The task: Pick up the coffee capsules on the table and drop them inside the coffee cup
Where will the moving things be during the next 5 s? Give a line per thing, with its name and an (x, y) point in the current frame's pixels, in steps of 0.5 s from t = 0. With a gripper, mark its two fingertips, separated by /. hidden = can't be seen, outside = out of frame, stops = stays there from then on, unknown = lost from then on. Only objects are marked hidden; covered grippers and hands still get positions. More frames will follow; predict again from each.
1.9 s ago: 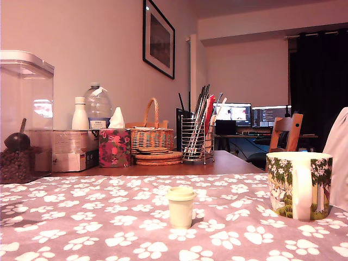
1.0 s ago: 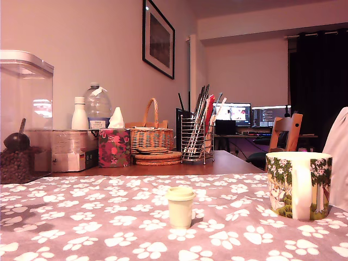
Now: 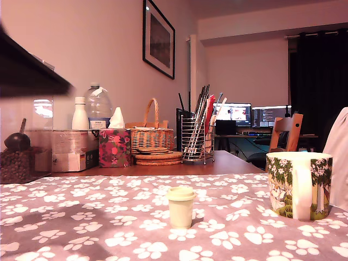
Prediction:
pale green coffee capsule: (181, 207) (181, 207) (181, 207) (181, 207) (181, 207) (181, 207) (181, 207) (181, 207) (179, 206) (177, 203) (188, 189)
gripper: (70, 93)/(70, 92) (84, 126)/(86, 125) (80, 137)/(99, 130) (105, 136)/(131, 130) (127, 161)/(153, 159) (135, 183)/(162, 182) (154, 197)/(183, 197) (168, 210)/(199, 212) (176, 218)/(204, 220) (183, 219)/(195, 220) (195, 203)/(207, 203)

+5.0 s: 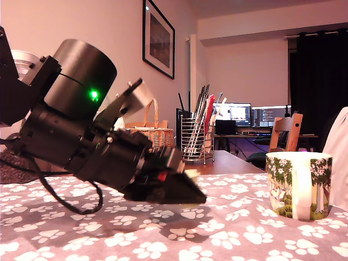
pale green coffee capsule: (188, 189) (205, 148) (226, 116) (250, 95) (265, 90) (289, 115) (294, 142) (293, 145) hidden hidden hidden
gripper: (195, 203)/(207, 203) (204, 169)/(216, 167) (235, 125)/(246, 120) (257, 110)/(270, 106) (274, 102)/(288, 97) (295, 127)/(310, 123) (302, 158)/(317, 156) (299, 162)/(314, 160) (293, 161)/(322, 158) (288, 135)/(288, 134) (236, 143)/(236, 143)

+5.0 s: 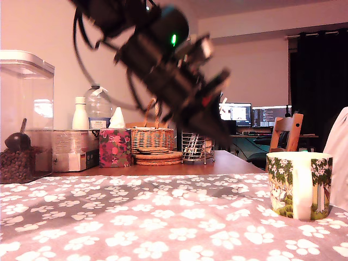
gripper: (236, 143)/(236, 143) (199, 138)/(199, 138) (156, 166)/(156, 166) (156, 142)/(156, 142) (166, 144)/(166, 144) (144, 139)/(144, 139) (120, 134)/(120, 134) (97, 136)/(97, 136) (49, 153)/(49, 153) outside outside

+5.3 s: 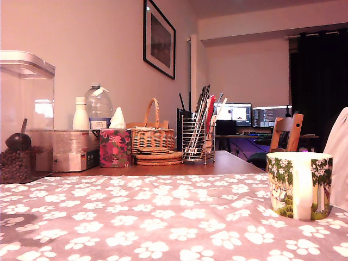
gripper: outside outside outside outside outside outside outside outside/(1, 210) outside/(6, 213) outside outside

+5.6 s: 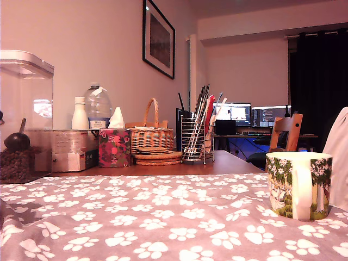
pale orange coffee capsule: hidden hidden (0, 215) (0, 213) (0, 212) (1, 194) (12, 160) (63, 108) (79, 90) (107, 84) (140, 85)
gripper: outside outside outside outside outside outside outside/(9, 163) (55, 117)/(63, 111) (80, 91)/(87, 84) (120, 92)/(126, 86) (142, 90)/(149, 84)

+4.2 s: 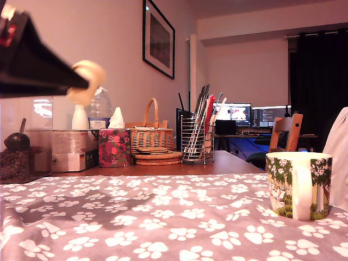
pale orange coffee capsule: (86, 83) (121, 85) (149, 85) (176, 88) (206, 93) (255, 107) (275, 114) (293, 125) (295, 134) (294, 138) (290, 148)
gripper: (97, 93)/(104, 86) (131, 93)/(138, 87) (147, 91)/(155, 85) (176, 89)/(184, 83) (212, 102)/(222, 98) (252, 113)/(263, 110) (280, 122)/(293, 120) (298, 125)/(311, 122) (292, 142)/(306, 140) (291, 144)/(305, 142) (286, 145)/(301, 143)

